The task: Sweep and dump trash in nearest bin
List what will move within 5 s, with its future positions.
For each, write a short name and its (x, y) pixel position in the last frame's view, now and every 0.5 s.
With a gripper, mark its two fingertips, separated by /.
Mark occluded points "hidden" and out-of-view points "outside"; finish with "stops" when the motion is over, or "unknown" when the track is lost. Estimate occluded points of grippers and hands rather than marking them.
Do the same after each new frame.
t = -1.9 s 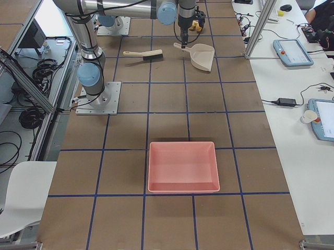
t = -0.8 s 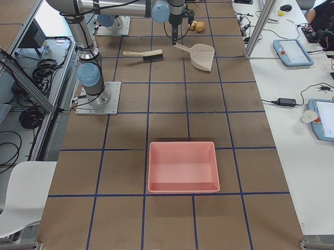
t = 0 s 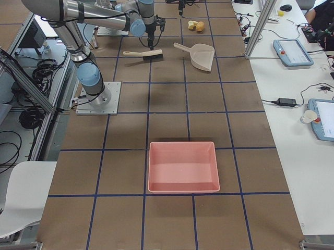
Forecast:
beige hand brush with black bristles: (146, 54) (146, 54) (146, 54) (146, 54) (146, 54) (146, 54) (146, 54) (146, 54) (146, 54) (146, 54) (150, 48)
beige dustpan: (200, 55) (200, 55) (200, 55) (200, 55) (200, 55) (200, 55) (201, 56) (204, 51) (208, 39) (209, 23) (205, 13)
robot's left gripper: (183, 9)/(180, 15) (188, 25)/(185, 31) (185, 37)/(182, 44) (181, 42)/(177, 49) (179, 43)/(176, 50) (178, 45)/(176, 51) (178, 47)/(176, 51) (180, 45)/(179, 48) (187, 30)/(186, 32) (187, 12)/(185, 14) (185, 2)/(183, 3)
robot's right gripper: (153, 40)/(152, 49) (145, 42)/(144, 51) (140, 46)/(140, 55) (136, 46)/(136, 55) (134, 49)/(134, 58) (133, 50)/(134, 59) (134, 49)/(135, 57) (133, 49)/(133, 58) (133, 50)/(133, 58) (133, 52)/(134, 57) (135, 51)/(135, 54)

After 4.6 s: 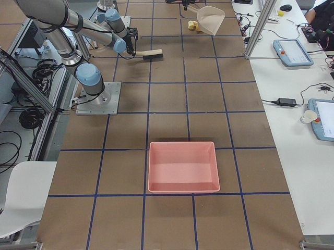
beige hand brush with black bristles: (146, 54) (152, 45) (159, 38) (177, 34) (192, 31) (196, 31) (200, 32) (200, 30) (196, 26) (191, 23) (187, 19)
beige dustpan: (209, 19) (203, 12) (198, 5) (195, 3) (194, 2) (193, 5) (193, 9) (192, 11) stops
orange potato-shaped item: (200, 27) (200, 27) (200, 27) (200, 27) (200, 26) (200, 26) (200, 26) (201, 25) (204, 23) (206, 22) (206, 21)
robot's left gripper: (186, 9)/(185, 11) outside/(182, 1) outside outside outside outside outside outside outside stops
robot's right gripper: (134, 53)/(134, 56) (137, 48)/(137, 51) (146, 37)/(146, 40) (166, 33)/(166, 35) (180, 28)/(181, 30) (190, 27)/(190, 30) (191, 29)/(191, 32) (188, 28)/(188, 31) (185, 26)/(185, 28) (179, 21)/(179, 23) (175, 17)/(175, 19)

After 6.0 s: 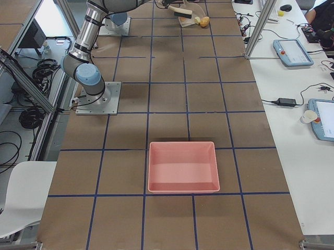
beige hand brush with black bristles: (180, 12) (189, 17) (198, 23) (207, 28) (204, 25) (201, 22) (196, 19) (189, 13) (190, 10) (195, 10) (204, 18)
orange potato-shaped item: (205, 22) (205, 22) (206, 22) (206, 21) (205, 20) (205, 18) (203, 16) (200, 14) stops
pale bread piece: (198, 20) (198, 20) (199, 21) (199, 21) (199, 20) (198, 19) (196, 17) (192, 16) stops
robot's right gripper: (167, 7)/(167, 9) (176, 9)/(176, 11) (193, 20)/(193, 22) (195, 27)/(195, 29) (191, 23)/(191, 25) (190, 25)/(191, 27) (184, 19)/(184, 21) (176, 14)/(177, 16) (172, 10)/(172, 12) (179, 10)/(180, 12) (192, 15)/(192, 17)

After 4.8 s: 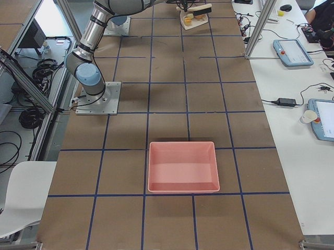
beige hand brush with black bristles: (198, 10) (211, 26) (200, 32) (186, 37) (173, 41) (162, 42) (162, 45) (161, 47) (160, 50) (158, 50) (155, 51)
robot's left gripper: (182, 2)/(179, 3) (182, 4)/(179, 4) (183, 2)/(180, 3) outside outside outside outside outside outside outside outside
robot's right gripper: (185, 10)/(185, 12) (198, 23)/(199, 25) (201, 35)/(201, 37) (179, 36)/(179, 39) (157, 33)/(157, 35) (148, 39)/(148, 42) (145, 46)/(145, 49) (145, 47)/(145, 50) (147, 47)/(147, 49) (145, 47)/(145, 49) (141, 48)/(141, 50)

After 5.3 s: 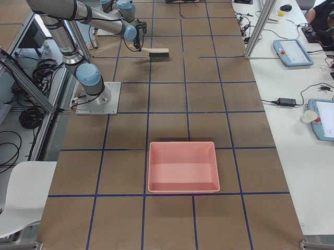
robot's right gripper: (140, 49)/(140, 51) (140, 49)/(140, 51) (140, 48)/(140, 51) (140, 49)/(140, 51) (139, 49)/(139, 52) (139, 49)/(139, 52) (140, 47)/(140, 53) (146, 41)/(146, 50) (155, 32)/(155, 41) (166, 28)/(166, 38) (176, 27)/(175, 38)

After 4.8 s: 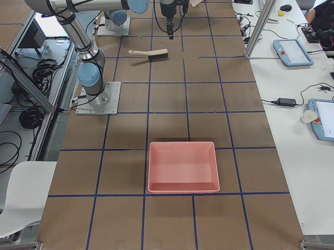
beige dustpan: (195, 0) (204, 9) (212, 17) (212, 29) (211, 41) (210, 53) (208, 54) (207, 55) stops
robot's left gripper: outside outside (191, 7)/(190, 9) (193, 25)/(192, 27) (190, 40)/(190, 42) (187, 47)/(186, 50) (185, 48)/(184, 51) (184, 47)/(183, 51) (185, 27)/(185, 34) outside/(179, 6) outside
robot's right gripper: (172, 27)/(171, 38) (180, 26)/(179, 37) (179, 31)/(178, 42) (171, 37)/(169, 47) (169, 40)/(167, 50) (169, 41)/(167, 51) (173, 41)/(171, 51) (178, 38)/(177, 48) (180, 35)/(179, 46) stops

